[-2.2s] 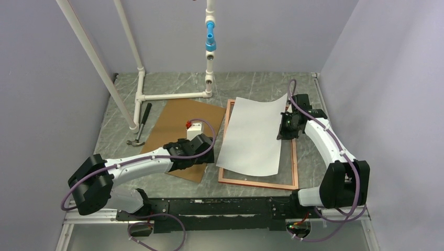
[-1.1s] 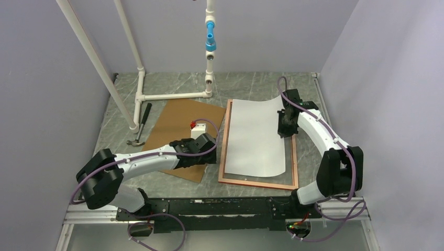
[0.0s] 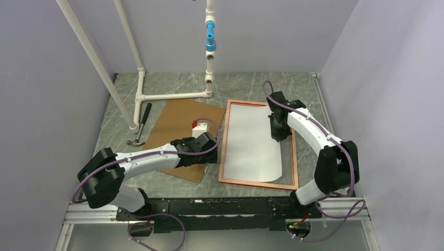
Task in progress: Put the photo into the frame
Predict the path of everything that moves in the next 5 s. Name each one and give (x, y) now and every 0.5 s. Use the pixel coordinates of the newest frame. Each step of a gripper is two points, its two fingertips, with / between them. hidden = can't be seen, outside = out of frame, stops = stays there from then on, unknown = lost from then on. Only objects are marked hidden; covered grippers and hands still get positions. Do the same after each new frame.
white photo sheet: (253, 144) (253, 143) (252, 142) (253, 142) (255, 141) (258, 142) (261, 142) (263, 142) (266, 142) stops
robot's left gripper: (195, 157)/(214, 157) (195, 157)/(214, 157) (194, 157)/(214, 157) (194, 158)/(214, 158) (195, 157)/(215, 158) (201, 157)/(220, 157) (210, 161)/(227, 160) (223, 162)/(238, 160) (231, 164)/(245, 161) (223, 161)/(238, 160) (193, 153)/(207, 149)
robot's right gripper: (279, 140)/(279, 140) (278, 140)/(279, 140) (274, 138)/(275, 138) (270, 135)/(280, 135) (270, 134)/(286, 135) (272, 132)/(290, 133) (267, 131)/(286, 134) (263, 129)/(281, 133) (262, 130)/(280, 134) (262, 131)/(279, 135) (257, 132)/(274, 137)

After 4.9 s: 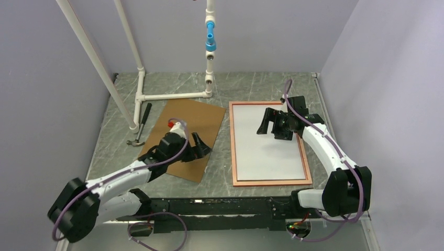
brown backing board: (182, 138) (182, 138) (182, 138) (182, 138) (182, 138) (183, 138) (187, 136) (191, 135) stops
robot's left gripper: (197, 153)/(211, 149) (165, 154)/(182, 148) (152, 153)/(172, 147) (154, 153)/(173, 146) (150, 147)/(169, 139) (150, 151)/(168, 143) (151, 155)/(169, 146) (150, 157)/(168, 148) (148, 160)/(165, 150) (153, 160)/(169, 150) (154, 157)/(170, 148)
robot's right gripper: (258, 132)/(275, 137) (247, 135)/(262, 141) (219, 142)/(236, 143) (195, 167)/(213, 156) (190, 182)/(202, 165) (194, 180)/(205, 164) (204, 176)/(217, 161) (211, 173)/(226, 159) (215, 167)/(231, 158) (207, 161)/(223, 156) (205, 159)/(221, 157)

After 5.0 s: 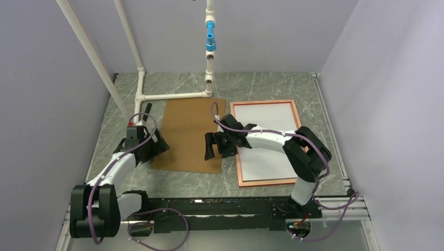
brown backing board: (191, 135) (194, 141) (196, 149) (194, 152) (194, 152) (194, 152) (194, 151) (196, 150) (200, 149) (207, 150) (210, 150)
robot's left gripper: (154, 157)/(170, 148) (159, 164)/(175, 157) (160, 175)/(177, 166) (159, 180)/(177, 171) (156, 174)/(174, 165) (155, 165)/(172, 155) (159, 156)/(174, 147) (161, 154)/(176, 145) (167, 154)/(181, 146) (175, 155)/(190, 148) (175, 155)/(190, 148)
robot's right gripper: (205, 159)/(221, 157) (210, 165)/(227, 163) (213, 173)/(230, 170) (213, 174)/(230, 170) (216, 166)/(233, 164) (216, 159)/(233, 160) (211, 151)/(228, 153) (212, 150)/(228, 152) (216, 148)/(233, 150) (228, 152)/(246, 153) (236, 147)/(252, 151)

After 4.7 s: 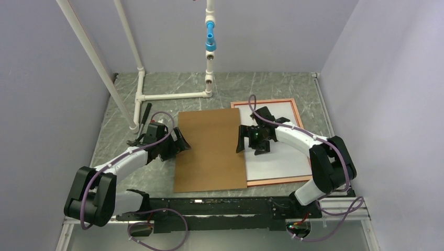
brown backing board: (210, 150) (210, 150) (211, 149) (212, 146) (218, 141) (223, 139) (229, 136) (235, 130) (237, 130) (229, 129) (227, 129)
robot's left gripper: (175, 155)/(190, 148) (175, 156)/(190, 148) (177, 155)/(191, 148) (178, 154)/(192, 147) (187, 155)/(200, 148) (181, 167)/(196, 160) (174, 164)/(190, 158) (175, 148)/(192, 144) (179, 148)/(196, 144) (187, 141)/(202, 136) (199, 128)/(210, 122)
robot's right gripper: (237, 151)/(254, 153) (233, 146)/(248, 150) (229, 144)/(242, 150) (230, 138)/(241, 144) (229, 136)/(234, 139) (238, 134)/(238, 135) (243, 133)/(243, 134) (239, 121)/(239, 121) (239, 125)/(240, 125) (225, 129)/(241, 126) (226, 128)/(243, 127)

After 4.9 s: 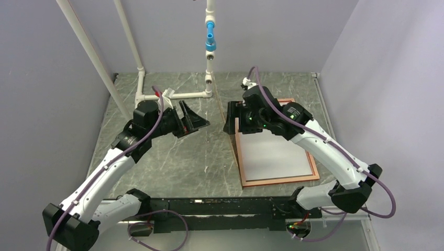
brown backing board: (227, 129) (231, 131) (215, 138) (209, 142) (207, 143) (206, 141) (201, 136) (210, 128) (221, 124) (225, 123) (229, 123)
robot's left gripper: (198, 128)/(209, 122) (201, 131)/(211, 125) (201, 131)/(212, 124) (194, 137)/(201, 134) (188, 140)/(195, 137) (191, 137)/(191, 137) (182, 134)/(182, 134) (190, 128)/(190, 128) (196, 126)/(196, 126) stops
robot's right gripper: (225, 129)/(242, 127) (226, 122)/(241, 123) (221, 124)/(235, 125) (226, 126)/(239, 127) (228, 129)/(244, 130) (229, 132)/(244, 134) (236, 134)/(250, 138) (251, 132)/(259, 137) (255, 127)/(257, 129) (260, 125)/(258, 125) (261, 125)/(261, 125)

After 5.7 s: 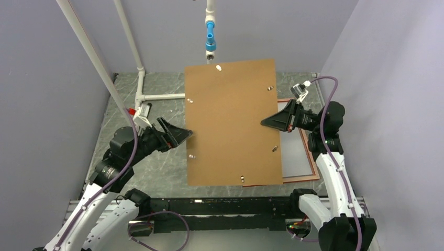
white photo sheet: (271, 141) (271, 141) (271, 141) (271, 141) (271, 141) (269, 144) (253, 144) (239, 148) (234, 149) (232, 150) (230, 150)
wooden picture frame: (271, 141) (271, 141) (271, 141) (271, 141) (271, 141) (269, 145) (253, 145) (239, 149) (234, 150) (232, 151) (230, 151)
brown backing board: (233, 123) (250, 116) (268, 108) (286, 108) (293, 112) (292, 115) (289, 116) (281, 120) (272, 124) (263, 127) (254, 131)
robot's left gripper: (180, 135)/(191, 131) (170, 140)/(187, 135) (188, 153)/(203, 149) (214, 162)/(230, 159) (236, 157)/(246, 156) (237, 157)/(238, 157) (218, 157)/(219, 157) (203, 163)/(204, 163) (193, 163)/(196, 163) (186, 158)/(203, 156) (175, 160)/(192, 155)
robot's right gripper: (261, 121)/(261, 121) (274, 117)/(274, 118) (290, 111)/(290, 111) (305, 112)/(305, 112) (308, 117)/(308, 117) (307, 120)/(307, 120) (305, 121)/(305, 121) (299, 123)/(299, 123) (283, 125)/(283, 125) (282, 124)/(282, 124) (274, 127)/(274, 127)

